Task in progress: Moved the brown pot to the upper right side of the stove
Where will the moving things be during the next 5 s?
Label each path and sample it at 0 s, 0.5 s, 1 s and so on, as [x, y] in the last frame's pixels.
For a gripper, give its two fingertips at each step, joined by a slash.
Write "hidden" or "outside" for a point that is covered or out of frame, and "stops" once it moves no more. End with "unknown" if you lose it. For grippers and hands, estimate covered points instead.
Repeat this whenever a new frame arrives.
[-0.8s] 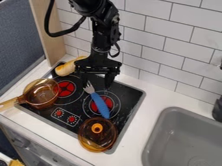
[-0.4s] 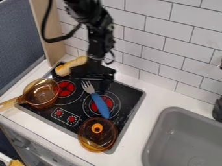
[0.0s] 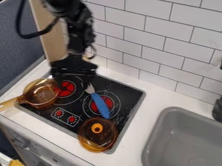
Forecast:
brown translucent pot: [37, 95] [37, 95] [37, 95] [37, 95] [41, 95] [49, 89] [70, 81] [111, 87] [126, 94] [129, 96] [129, 95]
black robot gripper: [60, 88]/[85, 89] [28, 83]/[54, 83] [16, 89]/[40, 90] [19, 96]/[39, 97] [26, 97]/[35, 98] [33, 91]/[38, 92] [54, 84]/[59, 85] [94, 88]/[99, 89] [111, 96]/[116, 97] [116, 99]/[121, 99] [106, 96]/[121, 97]

